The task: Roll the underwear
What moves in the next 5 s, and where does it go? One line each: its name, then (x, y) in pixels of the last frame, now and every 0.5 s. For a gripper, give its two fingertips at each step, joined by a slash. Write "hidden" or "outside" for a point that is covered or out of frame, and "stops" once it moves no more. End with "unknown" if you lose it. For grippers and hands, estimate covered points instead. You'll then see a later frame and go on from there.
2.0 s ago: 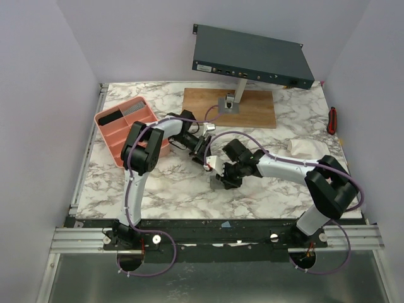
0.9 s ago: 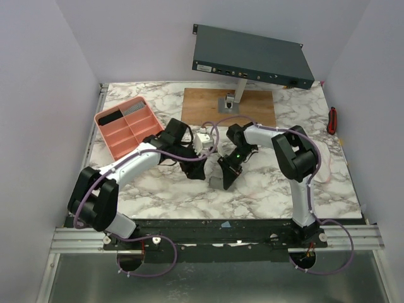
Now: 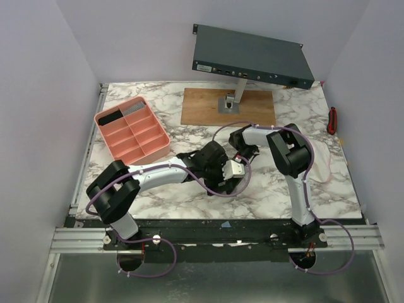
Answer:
robot's left gripper: (220, 175)/(222, 193) (222, 182)/(224, 200) (223, 184)/(225, 199) (226, 189)/(226, 194) (228, 185)/(228, 190) (221, 185)/(221, 189) (207, 165)/(208, 170) (168, 134)/(171, 139) (136, 117)/(140, 121) (133, 107)/(136, 111) (136, 110)/(139, 114)
robot's right gripper: (228, 194)/(229, 193) (229, 194)/(229, 193) (230, 194)/(231, 194) (232, 194)/(234, 194) (236, 189)/(239, 188) (244, 182)/(247, 180) (243, 176)/(246, 172) (236, 166)/(240, 161) (236, 170)/(239, 164) stops

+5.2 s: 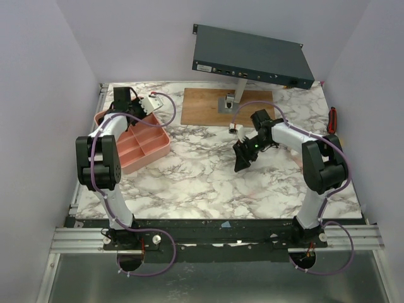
robot's left gripper: (137, 112)/(139, 116) (136, 115)/(138, 119) (135, 117)/(137, 121) (133, 114)/(138, 121) (133, 113)/(138, 121) (122, 107)/(130, 115) (119, 104)/(131, 110) (117, 112)/(138, 117) (131, 126)/(151, 134) (128, 133)/(152, 142) (127, 137)/(151, 144)
robot's right gripper: (235, 170)/(239, 165) (235, 171)/(239, 166) (235, 172)/(239, 167) (235, 172)/(239, 167) (235, 172)/(239, 167) (236, 171)/(240, 166) (243, 157)/(252, 148) (253, 148)/(270, 136) (262, 138)/(283, 129) (266, 143)/(289, 136) (275, 138)/(299, 133)

